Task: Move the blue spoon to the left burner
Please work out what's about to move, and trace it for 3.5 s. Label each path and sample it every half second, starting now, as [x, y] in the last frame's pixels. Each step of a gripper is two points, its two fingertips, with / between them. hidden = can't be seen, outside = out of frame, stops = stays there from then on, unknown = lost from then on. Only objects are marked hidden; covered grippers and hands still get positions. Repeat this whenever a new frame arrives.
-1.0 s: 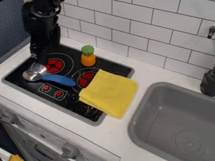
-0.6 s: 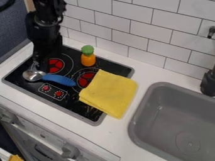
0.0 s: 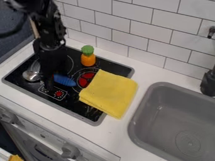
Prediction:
blue-handled spoon: [49, 78] [48, 78] [39, 66] [34, 50] [39, 55] [42, 59] [43, 58] [44, 57]
black robot gripper: [48, 89]/[60, 73] [50, 85]/[55, 76] [39, 74]/[45, 67] [30, 55]/[41, 52] [33, 59]/[44, 58] [34, 61]/[47, 63] [30, 63]/[49, 65] [28, 56]/[50, 58]

